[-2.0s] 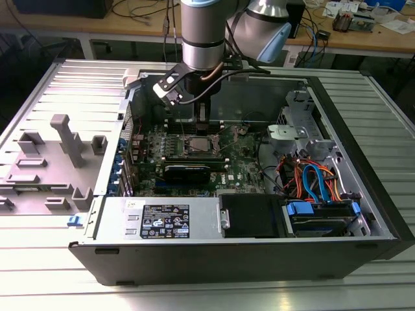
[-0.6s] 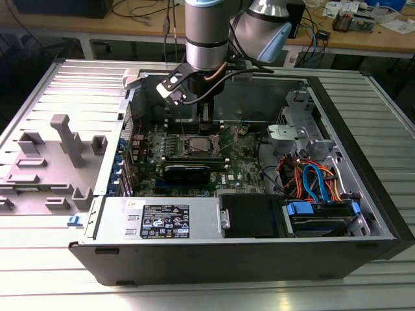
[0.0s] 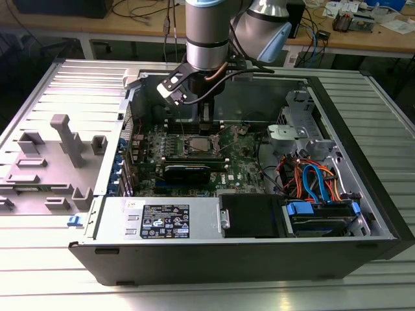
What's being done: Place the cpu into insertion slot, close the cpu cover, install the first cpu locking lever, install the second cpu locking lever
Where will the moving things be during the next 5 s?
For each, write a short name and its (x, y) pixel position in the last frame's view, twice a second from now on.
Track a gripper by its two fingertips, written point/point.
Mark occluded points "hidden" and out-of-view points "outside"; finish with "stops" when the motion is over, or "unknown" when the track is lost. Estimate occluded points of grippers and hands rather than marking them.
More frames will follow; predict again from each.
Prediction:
gripper: (205, 135)/(205, 134) (205, 135)/(205, 134) (205, 134)/(205, 134) (205, 132)/(205, 132) (205, 131)/(205, 130) (205, 130)/(205, 130) (205, 128)/(205, 128) (209, 128)/(209, 127) stops

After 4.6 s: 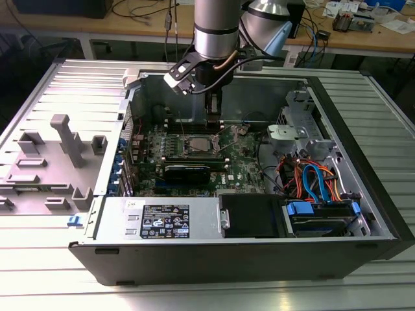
gripper: (211, 128)/(211, 128) (211, 128)/(211, 128) (212, 124)/(212, 124) (215, 123)/(215, 123) (222, 124)/(222, 123) (225, 124)/(225, 123) (225, 124)/(225, 123) (225, 124)/(225, 123) (226, 124)/(226, 123) (230, 124)/(230, 124) (232, 124)/(232, 124)

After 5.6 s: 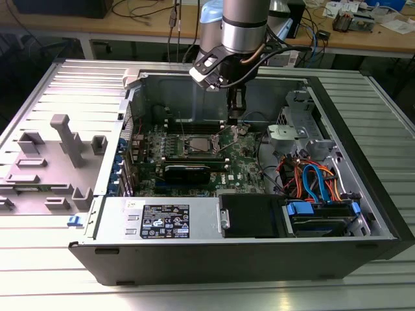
gripper: (232, 124)/(232, 124) (232, 124)/(232, 124) (234, 124)/(234, 124) (236, 124)/(236, 124) (238, 124)/(238, 124) (239, 124)/(239, 124) (239, 124)/(239, 124) (239, 124)/(239, 124) (240, 124)/(240, 124) (243, 124)/(243, 124) (244, 125)/(244, 125)

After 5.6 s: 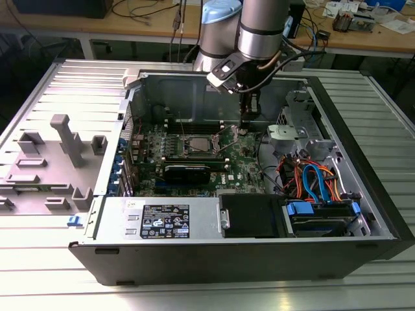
gripper: (244, 128)/(244, 127) (245, 129)/(245, 129) (245, 131)/(245, 131) (245, 134)/(244, 134) (242, 135)/(242, 135) (240, 135)/(240, 135) stops

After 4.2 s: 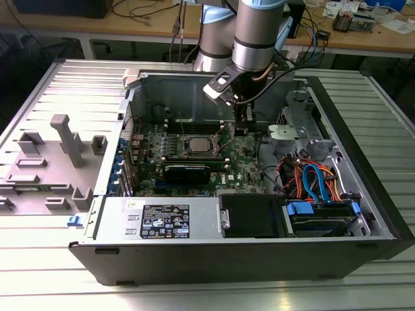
gripper: (238, 135)/(238, 135) (238, 135)/(238, 135) (237, 135)/(237, 135) (236, 135)/(236, 134) (236, 135)/(236, 134) (235, 135)/(235, 134) (234, 135)/(234, 134) (232, 135)/(232, 134) (231, 135)/(231, 134) (229, 135)/(229, 134) (228, 135)/(228, 134)

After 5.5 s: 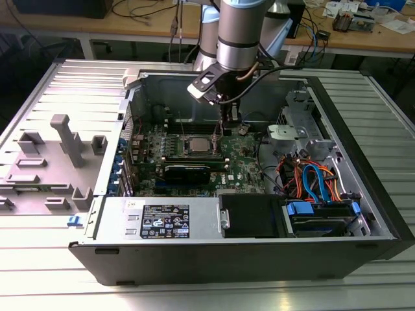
metal cpu socket cover: (218, 134) (214, 137) (210, 139) (205, 142) (201, 144) stops
gripper: (226, 135)/(226, 134) (223, 135)/(223, 134) (222, 135)/(222, 134) (221, 135)/(221, 135) (220, 135)/(220, 135) (220, 135)/(220, 135) (219, 135)/(219, 135) (216, 135)/(216, 135) (213, 136)/(213, 135) (210, 136)/(210, 136) (206, 136)/(206, 136)

